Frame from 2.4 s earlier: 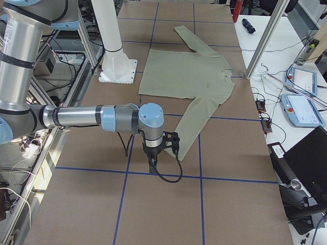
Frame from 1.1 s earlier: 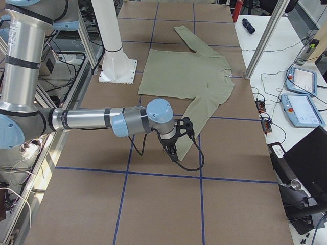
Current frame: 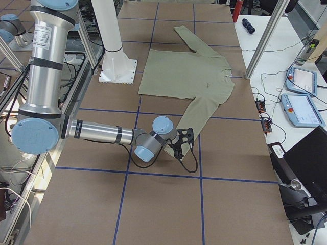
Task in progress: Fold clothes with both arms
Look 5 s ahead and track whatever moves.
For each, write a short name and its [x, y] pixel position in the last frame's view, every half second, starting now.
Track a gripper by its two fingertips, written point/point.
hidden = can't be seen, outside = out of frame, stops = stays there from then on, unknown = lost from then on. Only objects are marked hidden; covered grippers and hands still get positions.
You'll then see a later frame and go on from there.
olive green long-sleeved shirt: [190, 81] [190, 81] [190, 81] [190, 81] [190, 81] [190, 80] [190, 79] [190, 78] [189, 75] stops
robot's right gripper: [182, 143]/[183, 156] [183, 147]/[184, 159] [181, 149]/[182, 161] [181, 151]/[181, 161] [181, 154]/[182, 158] [183, 152]/[183, 152] [186, 137]/[186, 137] [197, 102]/[197, 102] [209, 62]/[209, 62] [218, 43]/[218, 43] [209, 45]/[208, 45]

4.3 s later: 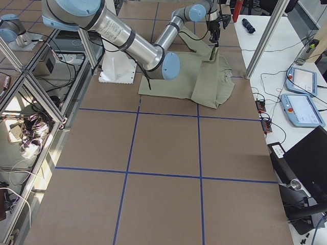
robot's left gripper: outside outside outside outside outside outside outside [187, 8]/[182, 12] [181, 18]/[176, 23] [178, 24]/[173, 28] [177, 26]/[173, 29]
robot's right gripper: [217, 48]/[217, 48] [213, 46]/[213, 46] [206, 43]/[206, 43] [207, 42]/[207, 42] [208, 40]/[207, 43] [211, 34]/[209, 41] [218, 40]/[217, 47] [219, 61]/[221, 70] [209, 76]/[211, 88] [207, 77]/[210, 89] [207, 77]/[209, 88]

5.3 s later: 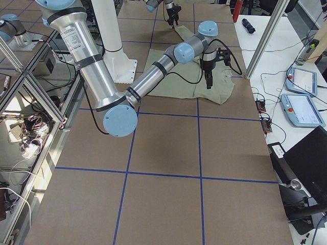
robot's left gripper: [177, 27]/[174, 30] [176, 29]/[175, 29] [178, 29]/[178, 29] [192, 27]/[192, 27] [211, 30]/[211, 30] [211, 45]/[211, 45] [197, 66]/[197, 66] [194, 68]/[192, 70] [199, 56]/[194, 60] [207, 37]/[201, 42] [206, 31]/[200, 36]
robot's right gripper: [206, 77]/[209, 89] [206, 77]/[209, 89] [206, 77]/[209, 89] [205, 80]/[207, 92] [205, 81]/[207, 93] [205, 82]/[207, 93] [205, 82]/[207, 93] [205, 81]/[207, 92] [201, 73]/[205, 83] [198, 70]/[203, 79] [198, 68]/[202, 75]

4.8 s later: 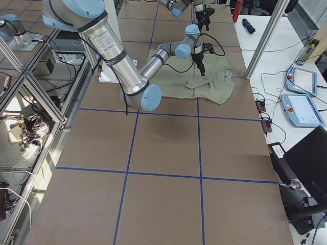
robot's right gripper: [199, 68]/[203, 75] [195, 70]/[198, 75] [193, 74]/[196, 77] [192, 76]/[194, 78] [191, 77]/[193, 79] [191, 78]/[192, 79] [191, 78]/[192, 79] [191, 78]/[191, 78] [194, 75]/[194, 75] [200, 83]/[200, 83] [205, 88]/[205, 89]

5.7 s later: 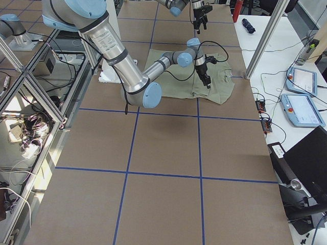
robot's left gripper: [205, 30]/[199, 34] [196, 29]/[191, 32] [175, 32]/[173, 34] [160, 38]/[159, 40] [154, 45]/[154, 47] [153, 48]/[153, 50] [152, 50]/[152, 52] [152, 50]/[152, 52] [152, 50]/[151, 52] stops
robot's right gripper: [205, 84]/[208, 87] [190, 72]/[191, 81] [165, 70]/[162, 80] [151, 71]/[147, 82] [149, 78]/[145, 89] [149, 79]/[145, 91] stops

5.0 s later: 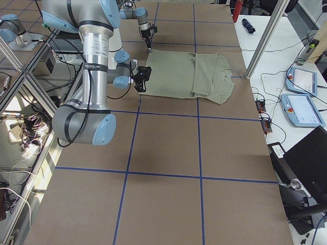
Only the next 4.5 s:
robot's left gripper: [151, 52]/[151, 53] [151, 52]/[151, 52] [151, 50]/[151, 50] [150, 49]/[150, 50] [150, 49]/[150, 50] [150, 49]/[150, 50] [150, 49]/[150, 49] [148, 43]/[148, 43] [141, 25]/[141, 25] [160, 32]/[160, 32]
robot's right gripper: [148, 81]/[145, 92] [148, 82]/[144, 93] [143, 86]/[139, 95] [143, 87]/[138, 94] [143, 88]/[138, 96] [143, 89]/[139, 96] [142, 92]/[141, 94] [140, 81]/[140, 82] [135, 65]/[135, 66] [158, 66]/[157, 67]

